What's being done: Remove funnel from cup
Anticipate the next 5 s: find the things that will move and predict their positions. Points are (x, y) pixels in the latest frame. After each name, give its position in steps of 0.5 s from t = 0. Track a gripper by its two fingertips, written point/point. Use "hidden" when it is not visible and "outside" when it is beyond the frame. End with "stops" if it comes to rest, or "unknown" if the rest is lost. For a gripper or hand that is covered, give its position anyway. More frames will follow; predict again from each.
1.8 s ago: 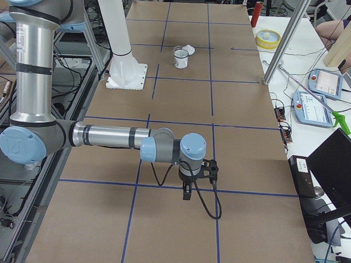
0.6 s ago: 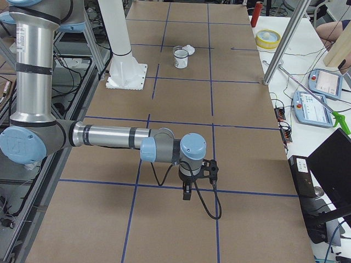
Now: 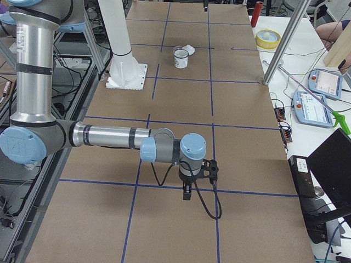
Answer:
clear glass funnel: (180, 53) (180, 53) (180, 53) (180, 53) (180, 52) (180, 50) (179, 49) (182, 45) (190, 38) (206, 38) (223, 44)
robot's left gripper: (203, 10)/(204, 14) (200, 26)/(202, 30) (194, 35)/(196, 41) (189, 43)/(191, 50) (186, 51)/(187, 58) (184, 55)/(185, 60) (183, 56)/(183, 56) (182, 51)/(182, 51) (191, 42)/(191, 42) (211, 39)/(211, 39) (230, 43)/(230, 43)

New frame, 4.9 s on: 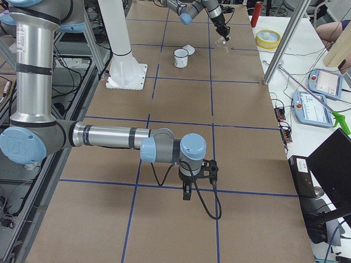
clear glass funnel: (222, 43) (226, 47) (230, 50) (231, 53) (230, 55) (229, 57) stops
robot's left gripper: (226, 42)/(227, 42) (237, 43)/(237, 43) (236, 48)/(236, 48) (232, 52)/(232, 51) (225, 51)/(230, 50) (211, 39)/(217, 42) (196, 35)/(199, 39) (191, 42)/(194, 46) (187, 45)/(190, 50) stops

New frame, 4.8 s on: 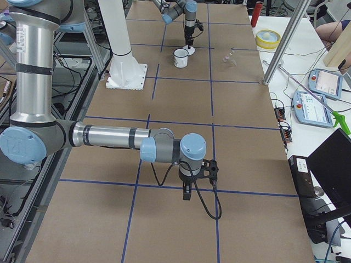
white lid with knob: (188, 50) (188, 47) (188, 43) (189, 40) (185, 44) (181, 47) (181, 49) stops
robot's left gripper: (186, 46)/(188, 51) (186, 47)/(188, 51) (186, 46)/(187, 49) (186, 38)/(188, 40) (182, 40)/(184, 42) (179, 45)/(181, 48) (178, 48)/(180, 50) stops

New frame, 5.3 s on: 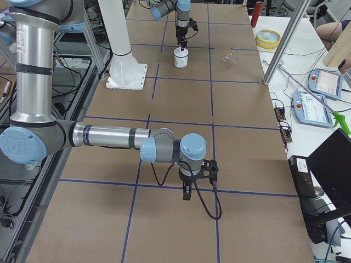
robot's left gripper: (178, 47)/(181, 52) (181, 42)/(184, 49) (198, 24)/(200, 31) (212, 0)/(212, 6) outside outside outside stops

